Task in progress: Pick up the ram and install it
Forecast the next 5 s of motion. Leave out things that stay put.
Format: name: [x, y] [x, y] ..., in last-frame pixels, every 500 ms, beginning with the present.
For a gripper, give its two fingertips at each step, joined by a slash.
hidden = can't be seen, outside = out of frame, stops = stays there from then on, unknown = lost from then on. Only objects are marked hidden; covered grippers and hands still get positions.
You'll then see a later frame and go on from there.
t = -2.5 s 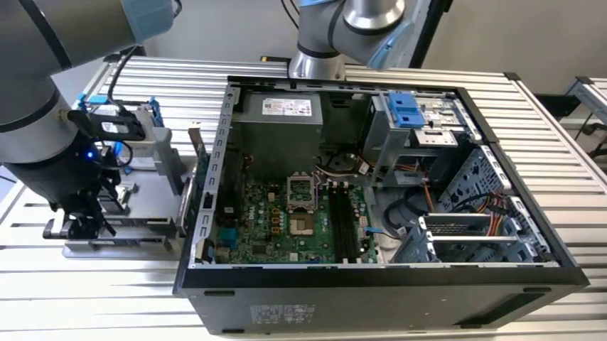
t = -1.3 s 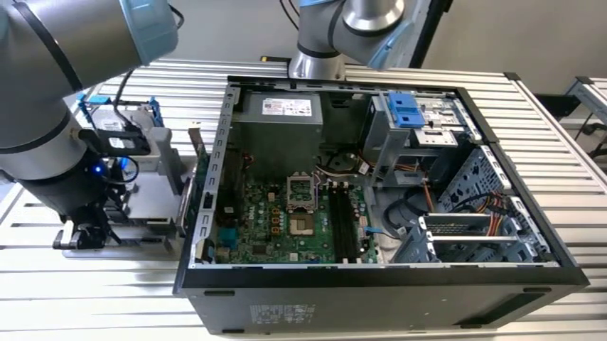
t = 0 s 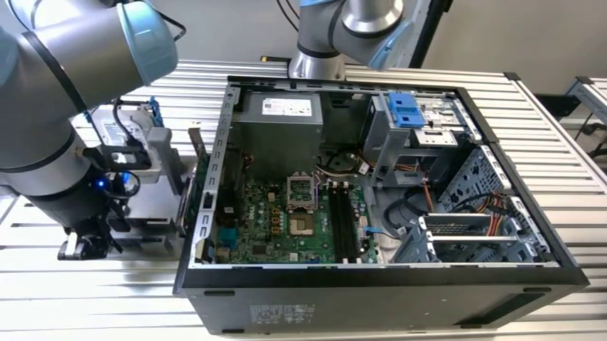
black RAM stick: [120, 243] [120, 243] [120, 243] [120, 243] [120, 243] [116, 239] [111, 232] [106, 225] [99, 216] [91, 206] [83, 196]
gripper: [123, 213]/[103, 266] [118, 239]/[115, 246] [117, 243]/[117, 243] [118, 243]/[118, 243] [118, 243]/[118, 243] [115, 240]/[115, 240] [110, 233]/[110, 233] [104, 225]/[104, 225] [98, 217]/[98, 217] [91, 207]/[91, 207] [83, 197]/[83, 197]

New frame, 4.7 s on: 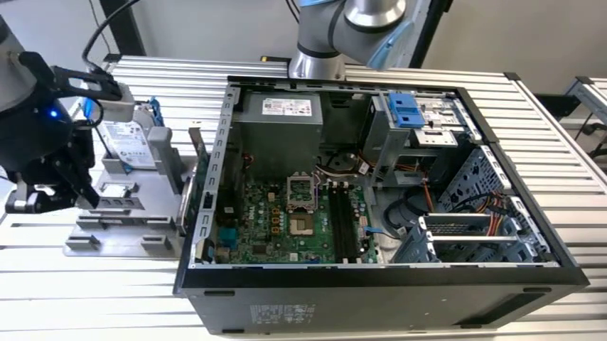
black RAM stick: [88, 203] [80, 191] [71, 179] [63, 168] [59, 162] [59, 161] [59, 161] [72, 162] [93, 164] [114, 166] [136, 168]
gripper: [88, 203]/[88, 203] [80, 192]/[80, 192] [72, 181]/[72, 181] [62, 168]/[62, 168] [57, 161]/[57, 161] [57, 161]/[57, 161] [57, 161]/[57, 161] [71, 162]/[71, 162] [94, 164]/[94, 164] [117, 167]/[117, 167] [139, 169]/[139, 169]

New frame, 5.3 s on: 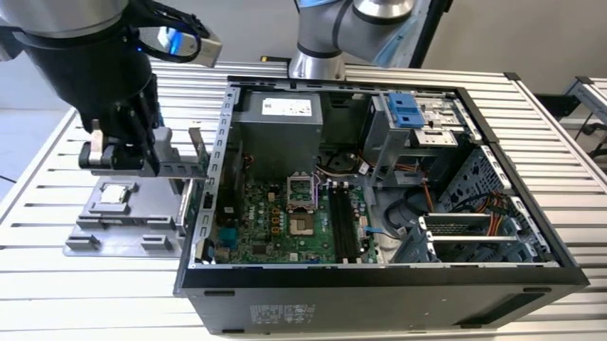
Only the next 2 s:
black RAM stick: [149, 170] [160, 162] [177, 160] [197, 160] [219, 161]
gripper: [152, 170]/[152, 170] [162, 161]/[162, 161] [183, 161]/[183, 161] [204, 161]/[204, 161] [224, 162]/[224, 162]

